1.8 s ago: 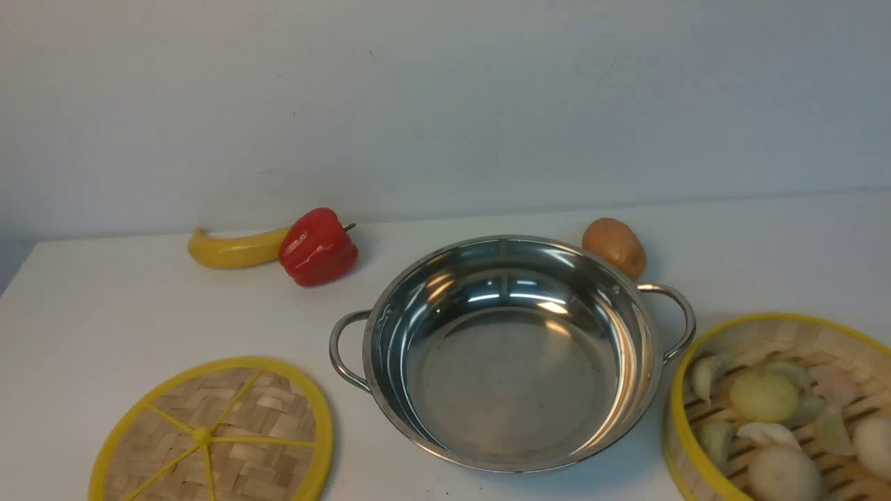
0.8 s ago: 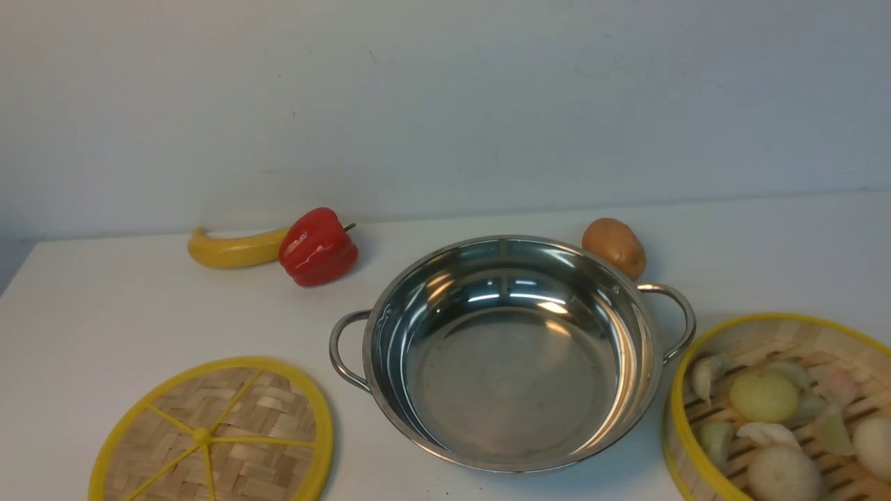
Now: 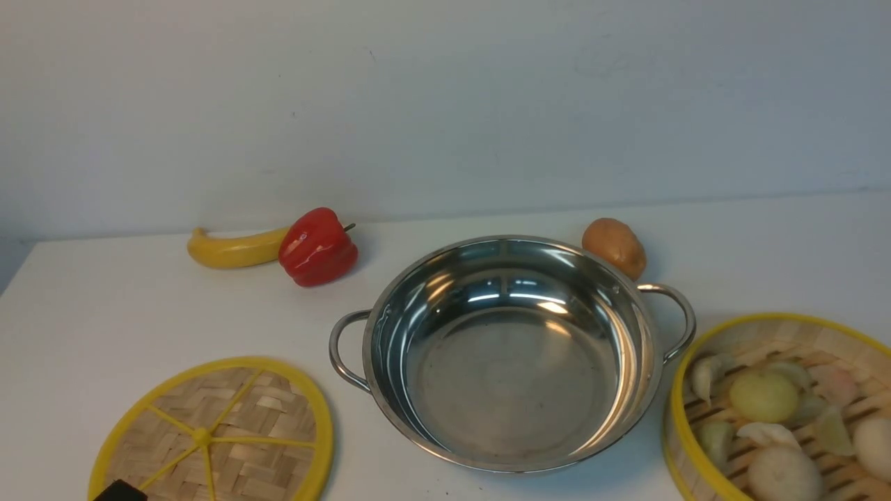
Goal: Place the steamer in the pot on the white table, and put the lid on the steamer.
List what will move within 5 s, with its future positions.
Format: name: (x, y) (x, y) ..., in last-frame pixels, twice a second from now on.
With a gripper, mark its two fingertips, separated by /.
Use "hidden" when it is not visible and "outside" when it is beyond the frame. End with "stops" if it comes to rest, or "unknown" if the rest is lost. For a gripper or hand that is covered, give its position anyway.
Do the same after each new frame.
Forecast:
bamboo steamer with dumplings: (803, 433) (803, 433) (803, 433) (803, 433) (808, 432) (812, 432) (820, 435) (830, 438) (870, 391) (784, 225) (526, 257)
robot's left gripper: outside/(125, 492) outside (125, 347)/(155, 337) (105, 415)/(141, 413) (66, 415)/(105, 410) (81, 414)/(119, 410) (83, 409)/(121, 405) (84, 409)/(121, 405) (84, 409)/(121, 404) (84, 409)/(121, 404) (93, 409)/(130, 404)
robot's right gripper: outside outside outside outside outside outside outside outside outside outside (640, 238)/(647, 238)

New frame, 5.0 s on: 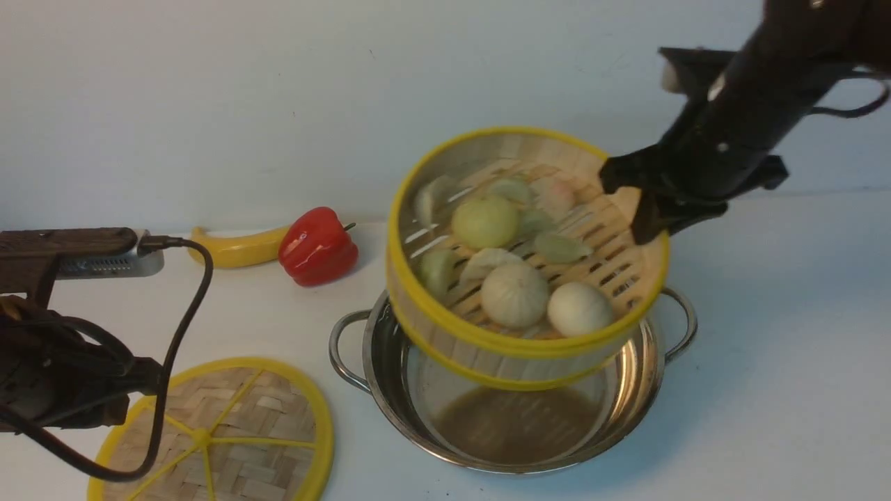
bamboo steamer with dumplings: (526, 257) (503, 306) (515, 328) (512, 340) (510, 349) stops
woven lid with yellow rim: (210, 447) (210, 447) (210, 447) (210, 447) (210, 447) (210, 447) (210, 447) (211, 447) (213, 447) (170, 482) (241, 411)
robot's left gripper: (93, 409)/(130, 404) (96, 409)/(133, 404) (96, 409)/(133, 404) (96, 409)/(133, 404) (97, 409)/(133, 404) (102, 391)/(138, 385) (170, 421)/(200, 416) (201, 418)/(229, 413) (207, 427)/(231, 423) (172, 457)/(189, 456) (223, 390)/(240, 391)
robot's right gripper: (640, 238)/(647, 238) (600, 282)/(606, 281) (610, 301)/(616, 301) (603, 320)/(609, 319) (587, 317)/(610, 314) (586, 261)/(619, 255) outside outside outside outside outside

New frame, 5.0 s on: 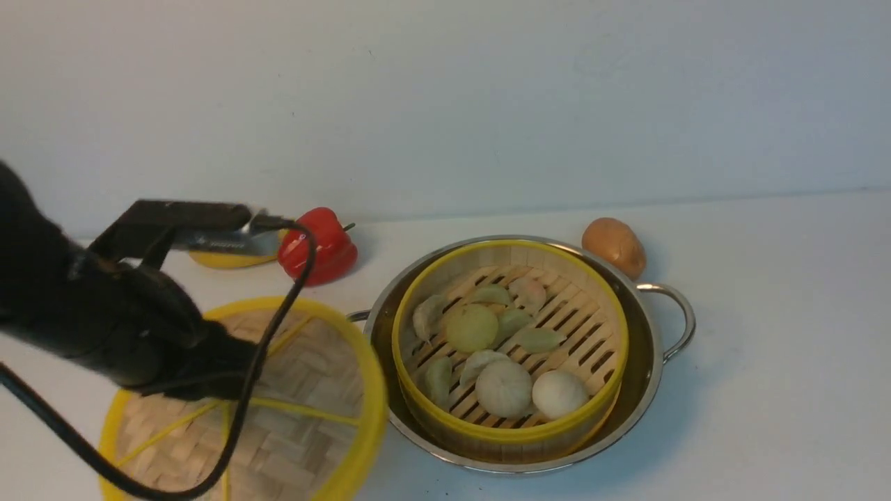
woven lid with yellow rim: (241, 411) (329, 382) (417, 354) (505, 326) (510, 330) stops
robot's left gripper: (223, 390)/(240, 391) (452, 268)/(467, 273) (508, 278)/(522, 285) (515, 290)/(528, 297) (522, 293)/(535, 301) (525, 297)/(537, 304) (525, 303)/(538, 311) (524, 299)/(537, 306) (522, 295)/(534, 303) (522, 293)/(535, 300) (515, 282)/(541, 299)

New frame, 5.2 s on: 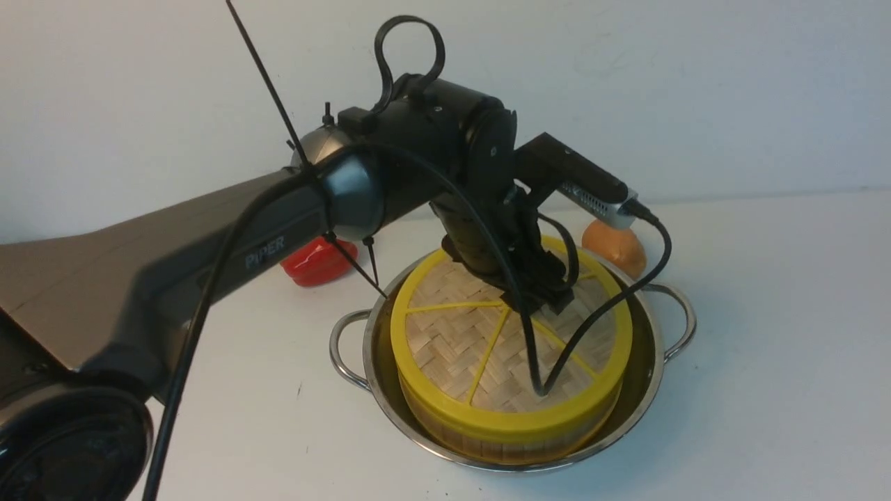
robot's left gripper: (507, 275)/(550, 302) (447, 128)/(478, 146) (142, 99)/(142, 99) (10, 292)/(14, 293) (2, 292)/(6, 293) outside outside stops

